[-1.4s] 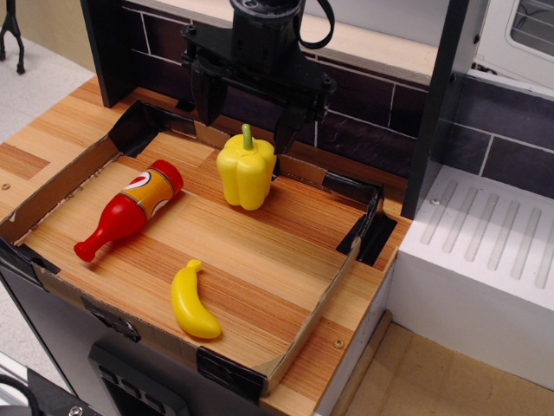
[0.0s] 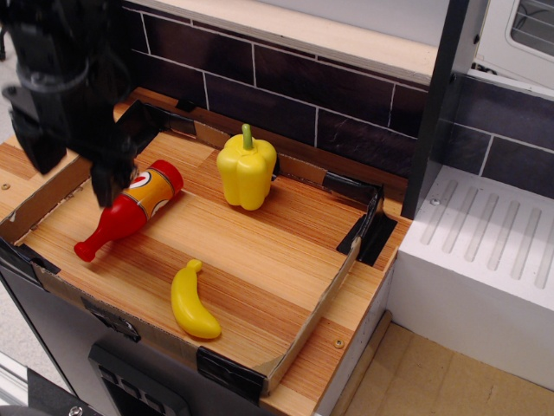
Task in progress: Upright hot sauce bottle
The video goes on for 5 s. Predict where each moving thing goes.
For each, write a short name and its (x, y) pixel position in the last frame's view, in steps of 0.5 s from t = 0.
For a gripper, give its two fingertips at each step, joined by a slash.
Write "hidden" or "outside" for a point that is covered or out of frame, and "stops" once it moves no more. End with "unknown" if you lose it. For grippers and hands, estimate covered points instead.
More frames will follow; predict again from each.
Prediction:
red hot sauce bottle: (134, 206) (134, 206) (134, 206) (134, 206) (129, 204) (112, 178) (98, 166) (91, 171) (91, 204) (91, 222) (94, 222)
black robot gripper: (45, 172)/(106, 205) (42, 201)/(101, 233) (39, 230)/(96, 262) (57, 254)/(92, 276) (67, 259)/(87, 273) (41, 219)/(67, 232) (25, 172)/(57, 188) (27, 154)/(59, 171) (30, 176)/(64, 192) (38, 193)/(76, 209) (39, 172)/(92, 192)

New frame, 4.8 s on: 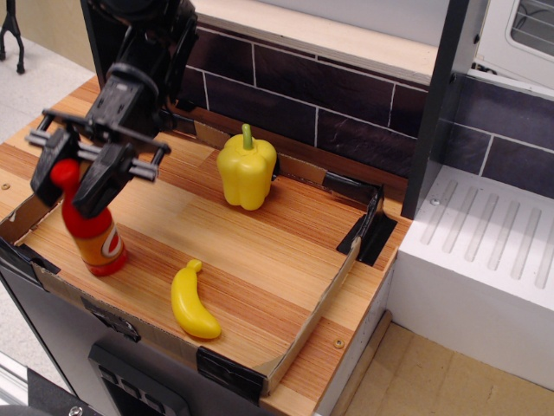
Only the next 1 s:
black robot gripper: (44, 198)/(86, 214) (32, 135)/(102, 158) (41, 86)/(125, 115)

